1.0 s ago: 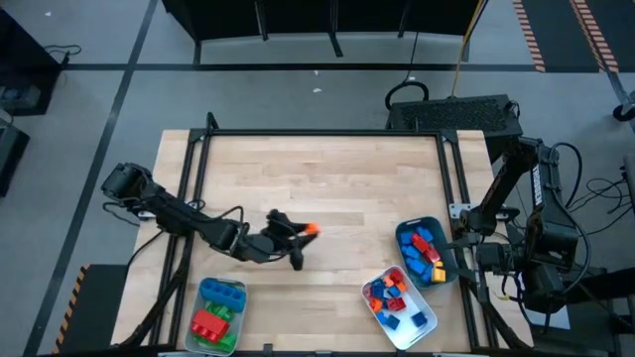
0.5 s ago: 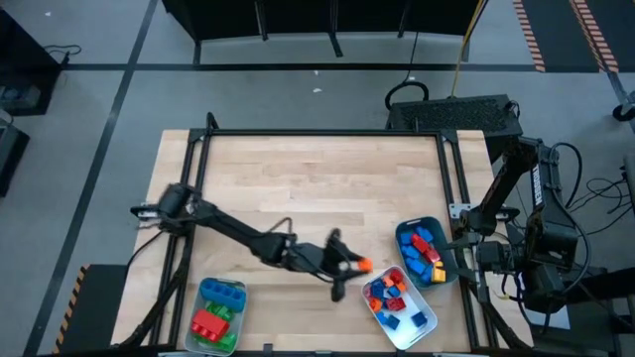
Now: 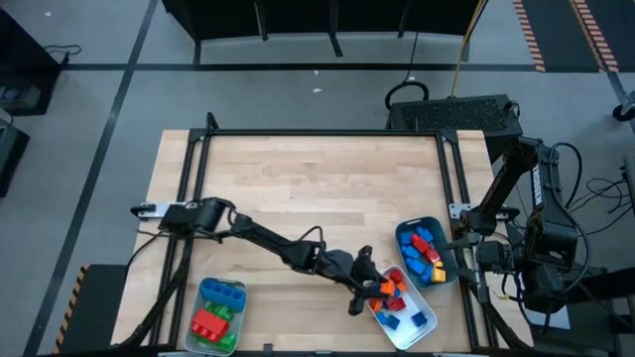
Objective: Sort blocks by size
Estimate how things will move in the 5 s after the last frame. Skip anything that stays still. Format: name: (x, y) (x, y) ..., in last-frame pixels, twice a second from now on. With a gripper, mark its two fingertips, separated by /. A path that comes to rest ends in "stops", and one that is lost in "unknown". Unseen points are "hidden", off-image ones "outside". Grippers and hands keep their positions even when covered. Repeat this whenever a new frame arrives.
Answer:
small orange block: (388, 289) (387, 295) (386, 302) stops
robot's left gripper: (391, 287)/(390, 297) (390, 287)/(388, 301) (379, 274)/(373, 292) (244, 224)/(229, 247) (180, 269)/(158, 284) (210, 271)/(194, 287) (196, 268)/(178, 280) (210, 264)/(195, 277) (210, 263)/(196, 277) (230, 240)/(223, 256) (244, 213)/(242, 228)
robot's right gripper: (435, 266)/(434, 250) (435, 266)/(434, 250) (437, 263)/(436, 246) (518, 310)/(502, 296) (502, 268)/(486, 255) (521, 287)/(502, 278) (520, 282)/(502, 275) (510, 292)/(494, 285) (507, 296)/(491, 290) (465, 282)/(454, 270) (434, 254)/(427, 240)

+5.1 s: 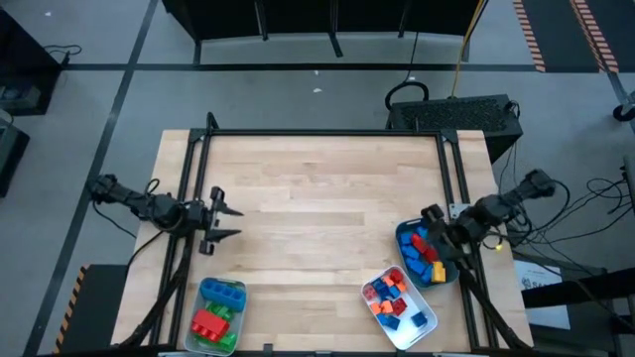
robot's left gripper: (244, 215)/(242, 231) (249, 200)/(248, 214) stops
robot's right gripper: (431, 259)/(423, 247) (426, 260)/(417, 249) (413, 247)/(406, 235) (406, 234)/(402, 222) stops

